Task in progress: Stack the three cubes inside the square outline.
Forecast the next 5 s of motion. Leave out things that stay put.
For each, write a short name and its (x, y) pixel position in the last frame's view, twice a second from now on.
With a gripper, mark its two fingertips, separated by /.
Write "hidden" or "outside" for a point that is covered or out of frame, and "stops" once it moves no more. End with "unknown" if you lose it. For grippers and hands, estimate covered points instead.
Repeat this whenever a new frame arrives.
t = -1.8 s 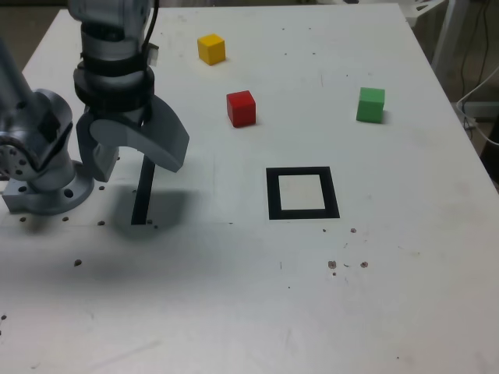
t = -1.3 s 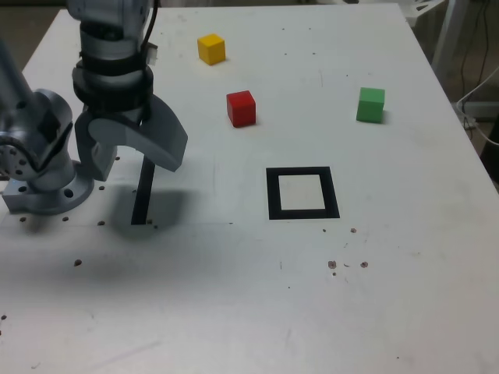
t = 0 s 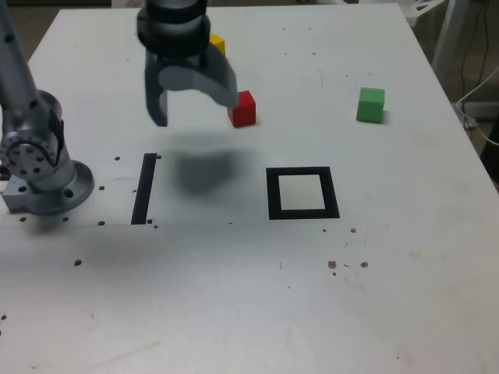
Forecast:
red cube: (242, 109) (242, 109) (242, 109) (241, 109) (239, 108) (235, 108) (238, 116) (261, 142) (276, 161) (287, 176) (292, 181)
gripper: (233, 116)/(168, 113) (251, 97)/(193, 98) (262, 99)/(208, 101) (261, 109)/(213, 109) (238, 116)/(217, 116) (237, 116)/(220, 116) (244, 122)/(227, 121) (269, 149)/(250, 147) (289, 167)/(268, 164) (295, 182)/(274, 179) (302, 187)/(282, 184)

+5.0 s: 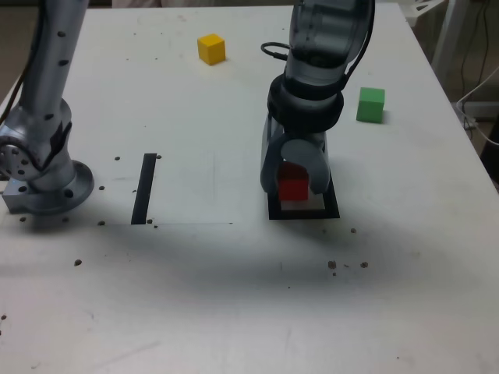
gripper: (302, 187)/(282, 184) (346, 189)/(282, 181) (339, 179)/(274, 171) (307, 129)/(243, 124) (272, 87)/(213, 87) (241, 53)/(189, 57) (231, 42)/(185, 46) (234, 47)/(192, 50) (228, 58)/(200, 60) (216, 57)/(203, 58) (214, 59)/(201, 60)

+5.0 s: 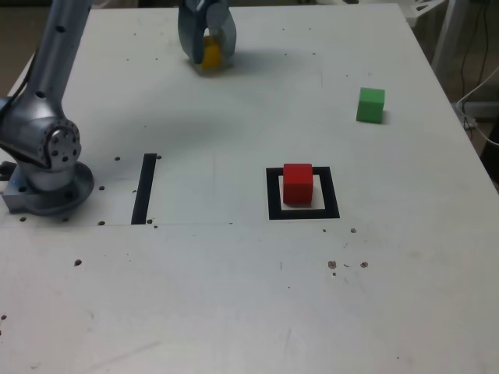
yellow cube: (209, 52) (219, 50) (242, 86) (264, 122) (278, 141) (287, 148) (296, 156) (299, 159) stops
gripper: (214, 59)/(201, 60) (227, 61)/(211, 60) (250, 89)/(231, 89) (277, 144)/(255, 141) (298, 159)/(276, 155) (304, 169)/(283, 165) (309, 173)/(287, 169) (324, 179)/(280, 170) (348, 180)/(279, 167) (334, 134)/(266, 124) (356, 94)/(293, 83)

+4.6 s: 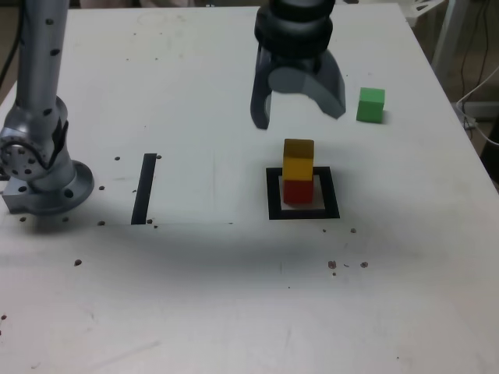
green cube: (371, 105) (371, 105) (371, 105) (371, 105) (368, 105) (363, 104) (358, 97) (332, 78) (299, 93) (293, 106) (296, 122)
gripper: (337, 125)/(269, 115) (362, 92)/(300, 81) (395, 104)/(335, 93) (406, 114)/(351, 104) (374, 118)/(355, 114) (372, 118)/(355, 114) (369, 112)/(351, 107) (344, 93)/(324, 88) (308, 108)/(286, 103) (305, 123)/(282, 118) (308, 140)/(286, 135)

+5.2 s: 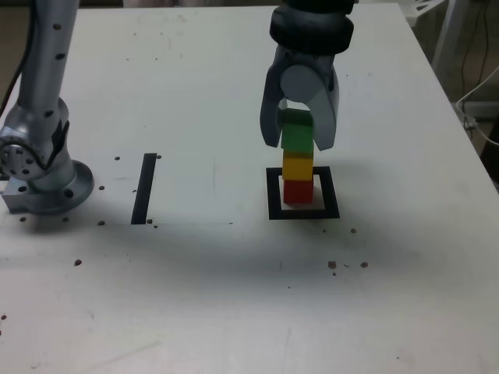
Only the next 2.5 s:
gripper: (309, 148)/(287, 143) (338, 159)/(286, 147) (353, 159)/(280, 143) (303, 111)/(228, 102) (222, 148)/(151, 136) (189, 166)/(120, 154)

